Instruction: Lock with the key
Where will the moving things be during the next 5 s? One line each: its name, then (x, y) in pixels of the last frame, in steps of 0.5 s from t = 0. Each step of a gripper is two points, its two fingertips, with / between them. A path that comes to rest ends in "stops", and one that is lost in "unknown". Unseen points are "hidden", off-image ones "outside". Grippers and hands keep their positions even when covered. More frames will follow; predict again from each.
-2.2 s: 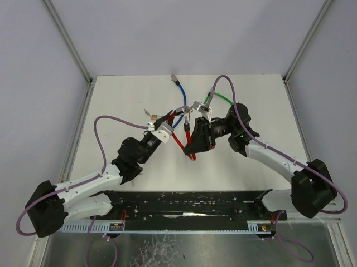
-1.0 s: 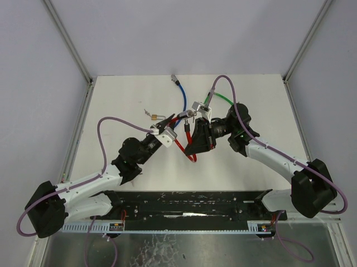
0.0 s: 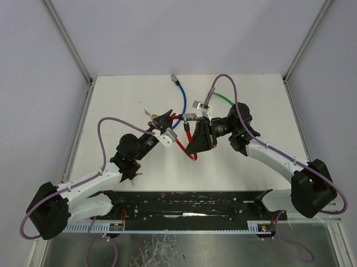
red cable lock: (184, 137) (182, 134) (181, 133) (182, 134) (184, 135) (184, 134) (184, 133) (184, 132) (186, 129) (187, 127) (188, 127)
silver keys of red lock: (199, 119) (192, 115) (190, 111) (191, 112) (194, 113) (196, 114) (197, 114) (198, 114) (200, 110) (201, 106) (202, 106)
robot's left gripper: (174, 111)/(175, 112) (171, 108)/(173, 109) (170, 107)/(171, 109) (172, 108)/(174, 110) (175, 109)/(177, 111) (175, 111)/(176, 113) (174, 111)/(176, 113) (174, 104)/(175, 106) (174, 101)/(176, 103) (174, 100)/(175, 101) (175, 98)/(176, 100)
robot's right gripper: (186, 152)/(185, 151) (186, 152)/(185, 151) (186, 152)/(185, 151) (185, 153)/(184, 152) (185, 153)/(185, 152) (186, 152)/(185, 151) (186, 153)/(185, 152) (186, 152)/(185, 151) (188, 150)/(187, 149) (191, 145)/(190, 144) (191, 146)/(190, 145)

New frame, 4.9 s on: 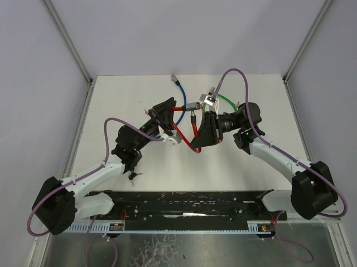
red cable lock: (187, 127) (189, 125) (189, 124) (190, 122) (191, 121) (192, 121) (194, 120) (197, 119) stops
silver keys of red lock: (202, 106) (204, 105) (203, 102) (203, 99) (202, 96) (203, 96) (205, 94) (209, 92) (208, 93) (209, 96) (210, 101)
robot's left gripper: (174, 98)/(176, 100) (175, 97)/(176, 99) (175, 99)/(176, 101) (175, 99)/(176, 100) (174, 99)/(175, 101) (177, 101)/(178, 103) (180, 102)/(180, 103) (186, 98)/(187, 100) (184, 97)/(184, 99) (184, 99)/(184, 101) (187, 103)/(187, 105)
robot's right gripper: (191, 146)/(190, 145) (194, 145)/(193, 144) (195, 142)/(194, 141) (195, 141)/(194, 140) (199, 137)/(198, 136) (201, 136)/(201, 135) (202, 136)/(202, 135) (202, 135)/(202, 135) (203, 135)/(202, 134) (207, 131)/(206, 130) (206, 129)/(206, 128)

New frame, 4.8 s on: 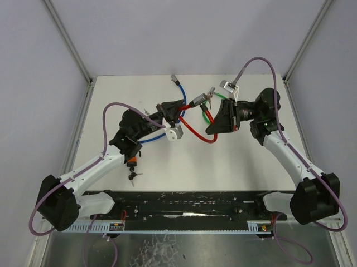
red cable lock: (199, 118) (198, 122) (200, 131) (200, 135) (199, 135) (198, 135) stops
silver keys of red lock: (210, 98) (210, 107) (211, 117) (212, 122) (214, 124) (215, 125) (216, 129) stops
robot's left gripper: (186, 102)/(187, 104) (187, 113)/(187, 115) (187, 124)/(188, 126) stops
robot's right gripper: (207, 131)/(206, 130) (205, 130)/(205, 129) (206, 139)/(207, 138) (205, 141)/(206, 139) (206, 140)/(207, 138) (207, 140)/(207, 137) (208, 141)/(209, 137) (214, 145)/(216, 137) (232, 139)/(234, 130) (225, 123)/(227, 118) (218, 127)/(220, 125)

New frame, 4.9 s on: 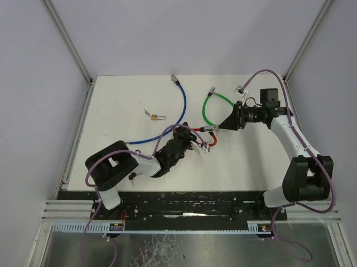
silver keys of red lock: (217, 129) (216, 129) (217, 130) (220, 132) (219, 133) (219, 133) (218, 132) (219, 131) (222, 132) (224, 129) (227, 130)
robot's left gripper: (185, 123)/(186, 124) (185, 123)/(186, 124) (185, 123)/(186, 124) (188, 124)/(188, 125) (188, 124)/(188, 126) (187, 124)/(187, 126) (187, 124)/(187, 126) (187, 124)/(187, 126) (189, 124)/(190, 125) (192, 123)/(192, 125) (194, 132)/(194, 134)
robot's right gripper: (219, 126)/(221, 124) (218, 128)/(218, 127) (218, 127)/(218, 127) (221, 132)/(221, 132) (222, 134)/(222, 130) (226, 134)/(226, 124) (219, 133)/(218, 127) (217, 129)/(217, 129) (222, 130)/(222, 130) (226, 124)/(226, 124) (223, 130)/(223, 130)

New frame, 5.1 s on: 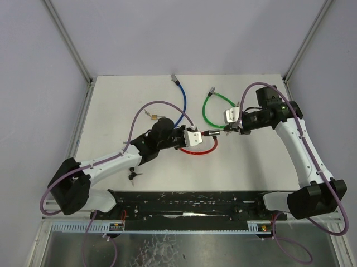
red cable lock: (198, 141) (194, 142) (193, 129) (218, 133) (243, 136) (264, 139) stops
silver keys of red lock: (228, 131) (228, 121) (225, 119) (240, 117) (255, 115) (267, 114) (266, 119) (265, 126) (264, 135) stops
robot's left gripper: (193, 135)/(194, 137) (191, 137)/(192, 139) (179, 121)/(180, 122) (190, 123)/(191, 123) (239, 133)/(240, 133) (248, 135)/(251, 134) (227, 126)/(236, 128) (191, 120)/(207, 128) (180, 122)/(198, 131) (176, 124)/(193, 133) (167, 130)/(184, 134)
robot's right gripper: (224, 129)/(224, 129) (229, 121)/(229, 121) (220, 116)/(220, 116) (228, 113)/(228, 113) (262, 106)/(262, 106) (268, 110)/(268, 110) (267, 117)/(267, 117) (265, 122)/(265, 122) (263, 128)/(267, 128) (262, 110)/(267, 108) (230, 118)/(234, 113)

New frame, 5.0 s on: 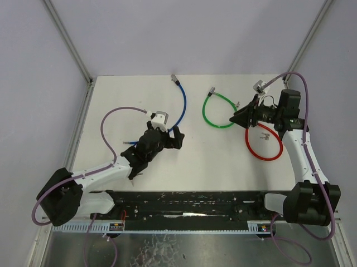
robot's left gripper: (168, 131)/(184, 135) (162, 130)/(180, 133) (147, 127)/(163, 127) (152, 127)/(167, 128) (150, 119)/(164, 120) (149, 111)/(158, 111) (150, 112)/(157, 113) (150, 115)/(156, 115) (151, 116)/(155, 116) (151, 115)/(154, 115) (148, 114)/(152, 114)

